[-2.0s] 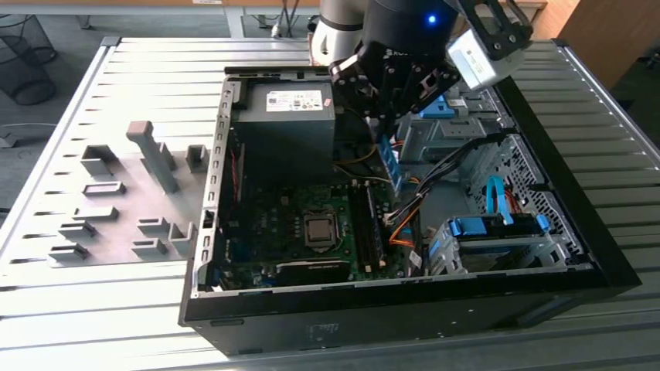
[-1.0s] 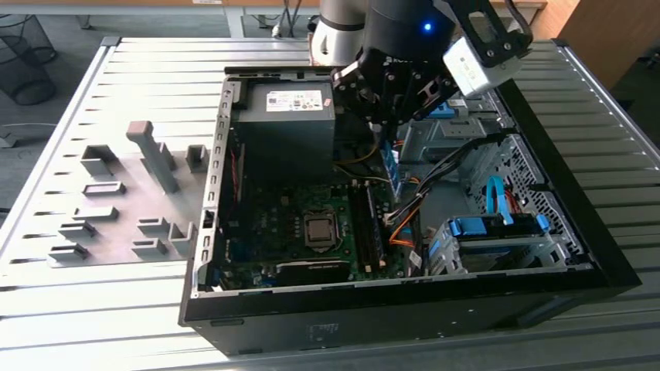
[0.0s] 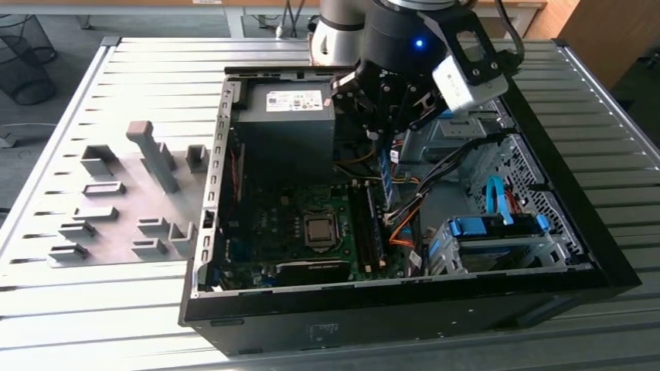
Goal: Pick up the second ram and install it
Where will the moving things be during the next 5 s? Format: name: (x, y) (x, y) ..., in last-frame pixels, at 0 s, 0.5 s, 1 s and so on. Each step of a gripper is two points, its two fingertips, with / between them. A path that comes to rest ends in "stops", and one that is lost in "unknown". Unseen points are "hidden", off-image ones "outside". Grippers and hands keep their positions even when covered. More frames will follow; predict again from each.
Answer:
blue RAM stick: (385, 170) (385, 174) (384, 178) (383, 182) (382, 185) (381, 189) (380, 191) (379, 193) stops
gripper: (381, 156)/(378, 156) (380, 160)/(377, 160) (379, 164)/(376, 165) (378, 168)/(375, 168) (377, 173)/(374, 173) (376, 176)/(373, 176) (375, 178)/(372, 178) stops

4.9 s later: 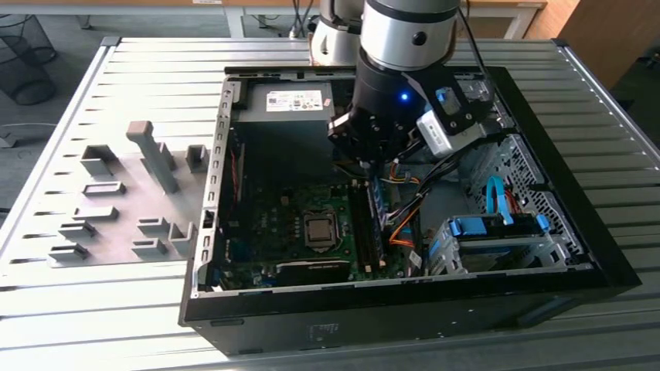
blue RAM stick: (376, 194) (373, 197) (372, 201) (370, 204) (371, 206) (371, 208) (370, 210) (368, 213) stops
gripper: (372, 180)/(370, 180) (370, 183)/(367, 183) (369, 186)/(366, 187) (368, 191)/(365, 191) (368, 191)/(365, 191) (367, 193)/(365, 193) (366, 196)/(363, 196) (365, 199)/(362, 199) (364, 201)/(362, 201) stops

